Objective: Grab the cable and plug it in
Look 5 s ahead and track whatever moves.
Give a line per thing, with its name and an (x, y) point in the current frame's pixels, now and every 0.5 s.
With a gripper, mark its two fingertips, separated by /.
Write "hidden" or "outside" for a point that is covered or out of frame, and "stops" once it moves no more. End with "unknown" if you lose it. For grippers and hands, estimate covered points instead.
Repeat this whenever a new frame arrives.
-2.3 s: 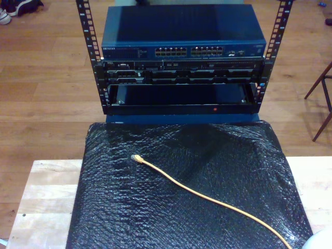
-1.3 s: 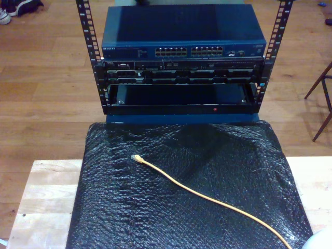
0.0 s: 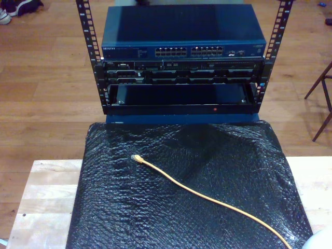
robot's left gripper: outside outside outside outside outside outside (21, 240)/outside (39, 225)/outside (47, 219)/outside (53, 221)/outside (55, 228)/outside
robot's right gripper: outside outside outside outside outside outside outside outside (328, 161)/outside (284, 141)/(295, 113) (236, 156)/(245, 127)

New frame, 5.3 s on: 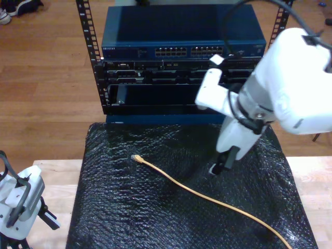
yellow ethernet cable: (213, 200) (213, 200) (213, 200) (213, 200) (213, 200) (213, 200) (213, 200) (213, 200) (227, 192) (240, 185) (255, 183)
robot's left gripper: (54, 228)/outside (50, 210)/(42, 242) (55, 205)/(49, 236) (56, 206)/(50, 237) (56, 206)/(50, 237) (56, 206)/(50, 238) (56, 206)/(50, 238) (56, 206)/(50, 238) (56, 206)/(50, 238) (67, 190)/(60, 221) (115, 144)/(111, 174)
robot's right gripper: (219, 170)/(228, 141) (177, 170)/(187, 144) (146, 162)/(158, 137) (138, 167)/(153, 144) (140, 168)/(151, 151) (144, 164)/(152, 151) (143, 163)/(149, 154) (144, 163)/(148, 158) (142, 154)/(144, 151) (166, 138)/(168, 135) (202, 138)/(203, 134)

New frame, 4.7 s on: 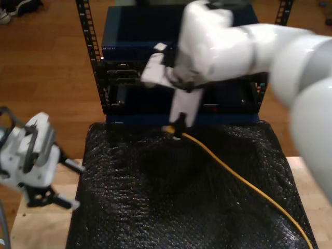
yellow ethernet cable: (246, 182) (261, 183) (265, 180) (264, 176) (259, 175) (255, 175) (253, 176) stops
robot's left gripper: (79, 173)/(73, 204) (135, 133)/(132, 160) (168, 106)/(164, 133) (176, 101)/(171, 128) (177, 104)/(173, 129) (178, 109)/(173, 132) (178, 111)/(174, 132) (178, 113)/(175, 128) (178, 121)/(176, 130) stops
robot's right gripper: (182, 134)/(183, 131) (212, 141)/(212, 137) (221, 141)/(222, 137) (216, 128)/(216, 123) (211, 127)/(211, 122) (199, 130)/(199, 126) (195, 129)/(195, 125) stops

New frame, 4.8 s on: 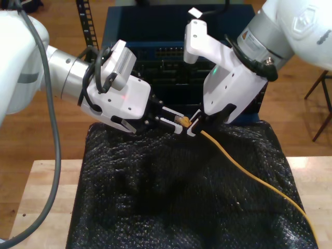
yellow ethernet cable: (253, 176) (253, 177) (253, 177) (257, 173) (256, 162) (255, 161) (252, 155) (248, 151) (246, 150) (246, 145) (244, 147)
robot's left gripper: (178, 121)/(177, 129) (178, 121)/(177, 128) (178, 122)/(178, 126) (182, 115)/(181, 118) (174, 101)/(173, 103) (171, 97)/(170, 99) (160, 84)/(157, 84) (155, 79)/(151, 80) (151, 82)/(147, 82) (149, 78)/(144, 78) (147, 78)/(142, 78)
robot's right gripper: (195, 131)/(195, 127) (195, 131)/(195, 127) (194, 132)/(194, 128) (206, 122)/(203, 86) (214, 112)/(207, 68) (201, 107)/(195, 55) (181, 99)/(174, 42) (176, 92)/(172, 39) (172, 78)/(170, 40) (168, 84)/(165, 50) (161, 88)/(158, 54)

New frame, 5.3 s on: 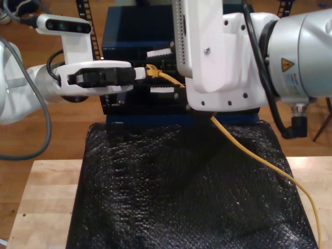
yellow ethernet cable: (243, 148) (245, 145) (247, 143) (250, 138) (253, 134) (260, 133) (280, 126) (300, 120) (302, 125) (300, 134) (298, 143)
robot's left gripper: (147, 78)/(142, 78) (147, 78)/(142, 78) (147, 78)/(143, 78) (147, 79)/(142, 79) (149, 80)/(133, 80) (156, 70)/(115, 71) (123, 53)/(99, 53) (89, 85)/(81, 88) (34, 125)/(31, 143) outside outside
robot's right gripper: (160, 86)/(157, 58) (159, 86)/(157, 64) (158, 83)/(156, 68) (158, 77)/(157, 66) (158, 76)/(157, 68) (158, 76)/(157, 68) (172, 66)/(172, 58) (245, 77)/(246, 72) (269, 118)/(270, 113) (272, 137)/(273, 133) (272, 144)/(273, 140)

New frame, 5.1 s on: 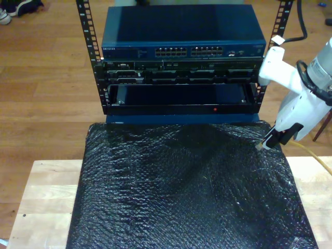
yellow ethernet cable: (298, 145) (298, 147) (299, 148) (299, 149) (301, 146) (305, 131) (294, 137) (292, 138) (293, 140) (293, 146) (293, 150)
robot's right gripper: (273, 145)/(274, 142) (274, 148)/(275, 144) (275, 150)/(276, 146) (275, 150)/(276, 147) (277, 152)/(278, 148) (276, 131)/(277, 127) (258, 118)/(259, 114) (245, 98)/(245, 93) (231, 74)/(230, 69) (221, 82)/(221, 78) (213, 95)/(213, 90)

